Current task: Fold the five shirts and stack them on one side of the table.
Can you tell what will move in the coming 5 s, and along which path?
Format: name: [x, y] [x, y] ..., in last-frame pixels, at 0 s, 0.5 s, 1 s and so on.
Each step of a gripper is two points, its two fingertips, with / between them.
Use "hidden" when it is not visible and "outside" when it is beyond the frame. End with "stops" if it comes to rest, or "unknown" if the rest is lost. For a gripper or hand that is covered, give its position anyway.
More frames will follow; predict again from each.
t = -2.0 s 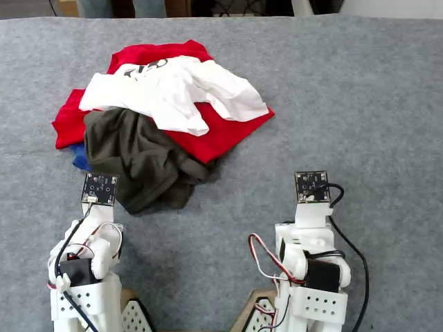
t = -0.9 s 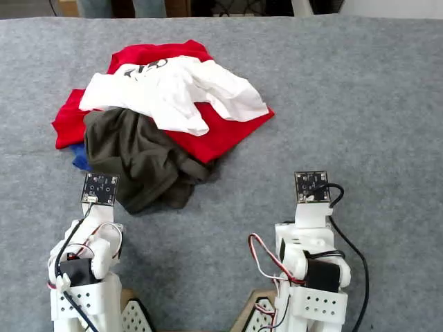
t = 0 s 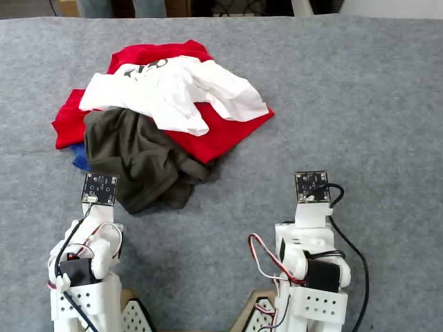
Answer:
white printed T-shirt: [174, 94] [174, 94] [174, 94] [174, 94] [174, 94] [174, 94] [174, 94] [175, 93] [180, 84] [247, 87] [334, 105]
right gripper: [293, 228]/[300, 228] [293, 228]/[300, 228] [293, 228]/[300, 228] [293, 228]/[300, 228] [266, 205]/[278, 201] [221, 167]/[241, 156] [176, 128]/[204, 111] [168, 109]/[181, 101] [183, 85]/[190, 81] [275, 76]/[282, 76] [374, 93]/[381, 96]

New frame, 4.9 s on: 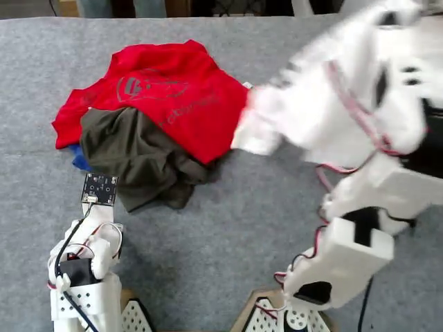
white printed T-shirt: [332, 97] [339, 138] [343, 163] [343, 163] [343, 163] [343, 163] [343, 163] [343, 163] [343, 163] [343, 163] [320, 169]
red printed T-shirt: [166, 101] [166, 101] [166, 101] [166, 101] [166, 101] [164, 100] [154, 97] [59, 99] [26, 104] [61, 107] [61, 105]
dark olive shirt: [143, 158] [143, 158] [143, 158] [143, 158] [143, 158] [145, 159] [144, 156] [47, 156] [19, 163] [47, 163] [46, 166]
teal shirt: hidden hidden hidden hidden hidden hidden [218, 114] [114, 129] [71, 137] hidden hidden
left gripper: [106, 234]/[113, 235] [94, 216]/[113, 214] [86, 200]/[114, 196] [114, 153]/[146, 152] [135, 128]/[185, 122] [137, 127]/[177, 116] [129, 119]/[136, 116] outside outside [17, 90]/[57, 71] [9, 127]/[51, 114]
right gripper: [381, 80]/[388, 83] [348, 146]/[355, 148] [318, 193]/[325, 195] [310, 199]/[317, 200] [309, 200]/[316, 201] [309, 200]/[316, 201] [309, 200]/[316, 201] [309, 200]/[316, 201] [309, 200]/[316, 201] [309, 200]/[316, 201] [259, 202]/[265, 199]

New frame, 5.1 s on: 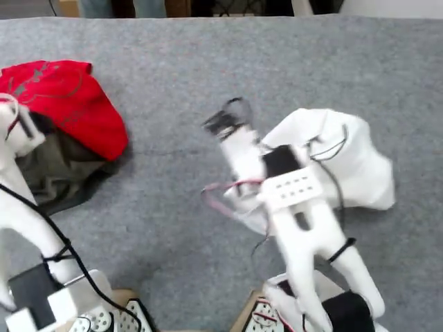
white printed T-shirt: [315, 170] [287, 204] [284, 207] [284, 207] [284, 212] [287, 221] [290, 231] [292, 237] [292, 237] [290, 235] [286, 230]
left gripper: [7, 135]/[50, 123] [0, 169]/[22, 151] [0, 172]/[19, 156] [40, 176]/[71, 163] [55, 183]/[81, 173] [118, 176]/[146, 171] [181, 170]/[210, 169] [239, 171]/[266, 176] [255, 188]/[271, 194] [241, 184]/[249, 186] [209, 165]/[223, 167]
right gripper: [249, 202]/[255, 199] [206, 266]/[208, 259] [216, 255]/[224, 234] [276, 166]/[294, 151] [298, 169]/[307, 166] [331, 182]/[339, 182] [365, 195]/[371, 197] [387, 204]/[391, 207] [388, 204]/[392, 207] [388, 205]/[394, 208] [388, 206]/[398, 210]

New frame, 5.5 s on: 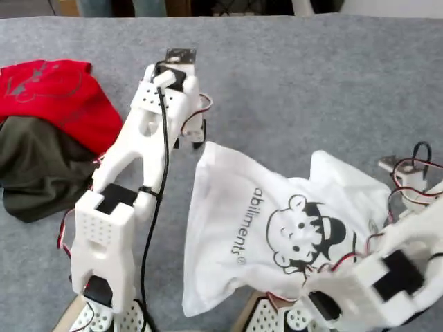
left gripper: [176, 147]/[197, 147] [205, 174]/[211, 185] [185, 203]/[192, 214] [181, 218]/[185, 223] [177, 225]/[181, 230] [176, 228]/[181, 232] [176, 228]/[181, 232] [176, 228]/[181, 232] [176, 228]/[181, 232] [176, 228]/[181, 232] [172, 218]/[178, 222]
right gripper: [389, 207]/[401, 212] [377, 199]/[401, 197] [355, 186]/[380, 177] [347, 187]/[361, 180] [352, 166]/[360, 162] [367, 143]/[386, 137] [363, 147]/[383, 140] [360, 151]/[379, 144] [353, 151]/[368, 146] [350, 149]/[357, 147] [350, 148]/[357, 147]

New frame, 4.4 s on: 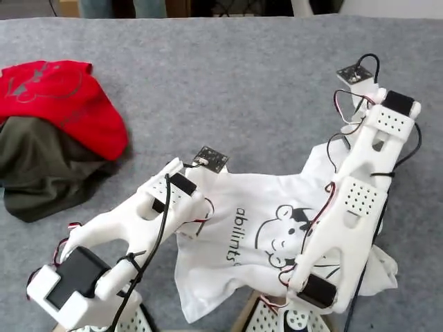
white printed T-shirt: [287, 228] [287, 228] [284, 225] [284, 225] [284, 225] [279, 210] stops
left gripper: [176, 228]/[181, 232] [176, 228]/[181, 232] [156, 178]/[168, 181] [171, 174]/[182, 176] [186, 171]/[195, 171] [194, 125]/[200, 124] [180, 117]/[205, 107] [187, 149]/[203, 152] [186, 167]/[197, 177] [182, 189]/[191, 198] [171, 170]/[196, 170]

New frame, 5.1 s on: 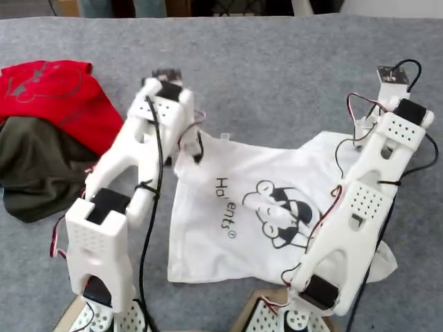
left gripper: [168, 165]/[197, 162] [175, 127]/[199, 115] [183, 133]/[205, 121] [186, 138]/[206, 127] [186, 145]/[199, 138] [189, 138]/[195, 134] [189, 124]/[195, 121] [190, 126]/[197, 124] [191, 128]/[198, 128] [188, 128]/[207, 127] [188, 136]/[208, 135]

